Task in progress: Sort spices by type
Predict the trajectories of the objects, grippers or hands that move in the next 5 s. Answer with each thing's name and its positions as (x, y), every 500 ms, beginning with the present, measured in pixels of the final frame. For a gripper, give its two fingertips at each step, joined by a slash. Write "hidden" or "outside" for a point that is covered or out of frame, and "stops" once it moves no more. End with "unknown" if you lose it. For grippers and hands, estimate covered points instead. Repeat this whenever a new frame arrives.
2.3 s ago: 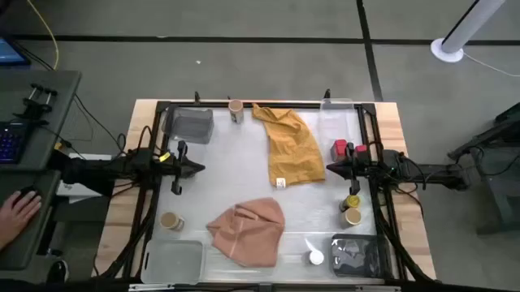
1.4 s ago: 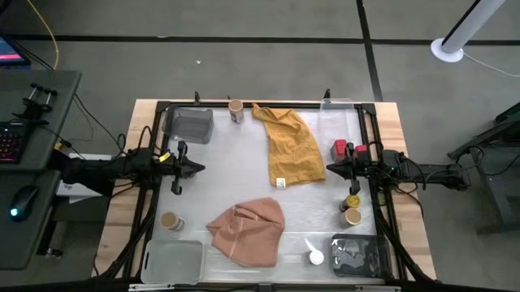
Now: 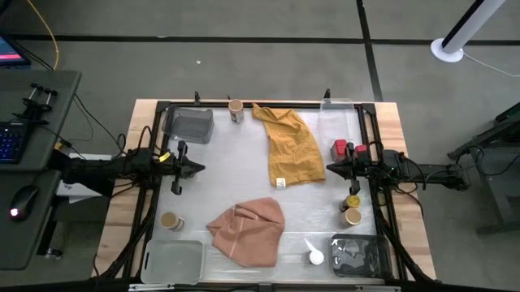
robot's right gripper: (326, 167)/(326, 167) (326, 167)/(326, 167) (326, 167)/(326, 167) (326, 167)/(326, 167) (326, 167)/(326, 167) (343, 136)/(343, 136) (323, 116)/(324, 115) (334, 142)/(350, 139) (333, 149)/(350, 146) (331, 150)/(347, 147) (337, 149)/(347, 146)

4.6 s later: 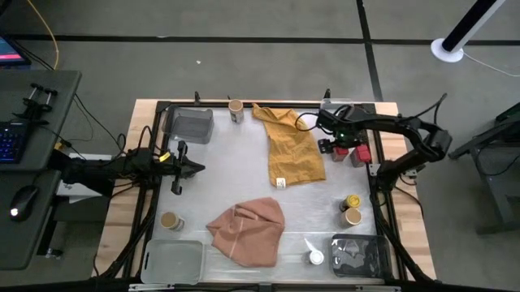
red spice tin: (339, 151) (340, 142) (335, 122) (331, 110) hidden hidden (329, 116) stops
yellow-lidded spice jar: (349, 204) (349, 204) (349, 204) (349, 204) (349, 204) (349, 204) (349, 204) (349, 204) (349, 204) (349, 204) (341, 171)
robot's right gripper: (331, 152)/(347, 148) (334, 141)/(345, 138) (334, 102)/(345, 100) (326, 113)/(335, 110) (322, 112)/(338, 109) (322, 105)/(338, 102) (326, 183)/(336, 169) (350, 197)/(369, 194) (345, 200)/(363, 201) (344, 203)/(361, 204) (333, 175)/(345, 176)

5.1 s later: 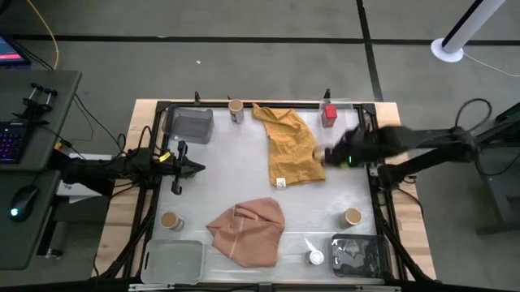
yellow-lidded spice jar: (339, 162) (324, 109) (333, 190) (340, 230) (341, 251) (343, 250) (346, 248) stops
robot's right gripper: (330, 159)/(341, 160) (320, 113)/(330, 112) (332, 193)/(341, 187) (364, 247)/(378, 244) (351, 246)/(360, 238) (347, 250)/(354, 240) (338, 252)/(349, 243) (341, 254)/(352, 245) (346, 245)/(357, 234) (307, 220)/(317, 210) (265, 163)/(275, 156)

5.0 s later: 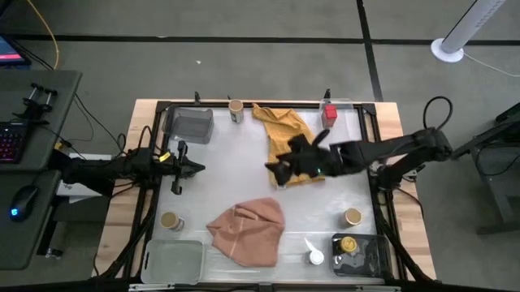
yellow-lidded spice jar: (186, 169) (186, 169) (186, 169) (186, 169) (186, 169) (186, 169) (186, 169) (186, 169) (188, 165) (200, 152) (219, 142)
robot's left gripper: (205, 168)/(205, 168) (185, 141)/(185, 141) (216, 129)/(222, 138) (187, 155)/(197, 165) (179, 155)/(188, 165) (179, 155)/(187, 166) (174, 160)/(182, 171) (179, 160)/(187, 171) (180, 161)/(186, 169) (201, 143)/(207, 151) (210, 136)/(215, 144)
robot's right gripper: (265, 163)/(275, 156) (269, 144)/(279, 137) (273, 128)/(280, 120) (272, 127)/(280, 120) (271, 123)/(279, 117) (271, 123)/(280, 117) (272, 124)/(280, 117) (272, 124)/(280, 117) (272, 124)/(280, 117) (277, 117)/(283, 110) (283, 123)/(290, 115)

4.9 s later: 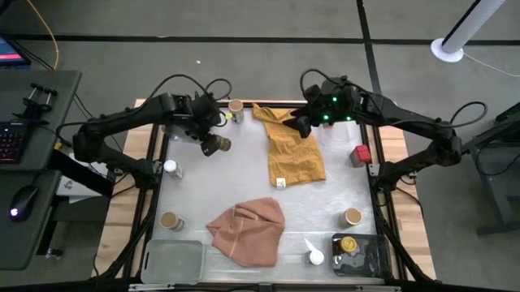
yellow-lidded spice jar: (218, 142) (222, 141) (221, 140) (221, 138) (220, 138) (221, 140) (223, 142) (228, 147) (242, 166) (258, 193) (261, 193)
robot's left gripper: (210, 136)/(215, 144) (214, 134)/(219, 142) (214, 131)/(220, 139) (212, 130)/(217, 139) (211, 132)/(217, 140) (212, 136)/(218, 144) (211, 134)/(218, 141) (209, 134)/(215, 142) (237, 162)/(238, 172) (254, 185)/(250, 197) (254, 181)/(251, 193)
robot's right gripper: (283, 123)/(290, 115) (284, 119)/(292, 111) (286, 115)/(295, 106) (284, 109)/(293, 101) (282, 118)/(290, 109) (282, 128)/(286, 116) (281, 125)/(287, 115) (277, 123)/(282, 113) (288, 159)/(290, 148) (282, 193)/(288, 180) (267, 200)/(271, 184)

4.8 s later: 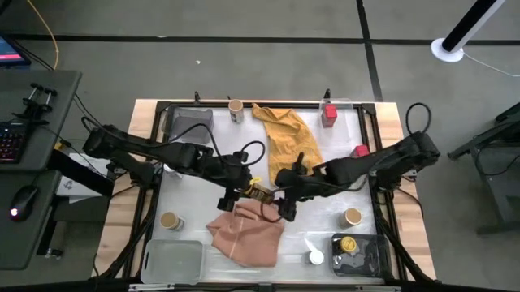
yellow-lidded spice jar: (261, 194) (262, 190) (263, 187) (277, 185) (315, 216) (343, 247) (354, 247) (356, 239) (352, 237) (351, 234) (349, 233)
robot's left gripper: (254, 183)/(251, 195) (258, 178)/(255, 191) (262, 175)/(260, 188) (256, 172)/(252, 189) (246, 185)/(245, 201) (246, 185)/(246, 200) (246, 183)/(247, 197) stops
robot's right gripper: (273, 201)/(278, 186) (260, 194)/(263, 178) (260, 190)/(262, 178) (273, 188)/(275, 179) (315, 226)/(318, 217) (341, 261)/(343, 252) (353, 249)/(355, 240) (352, 243)/(355, 234) (346, 243)/(349, 234) (343, 240)/(346, 232) (341, 238)/(344, 230)

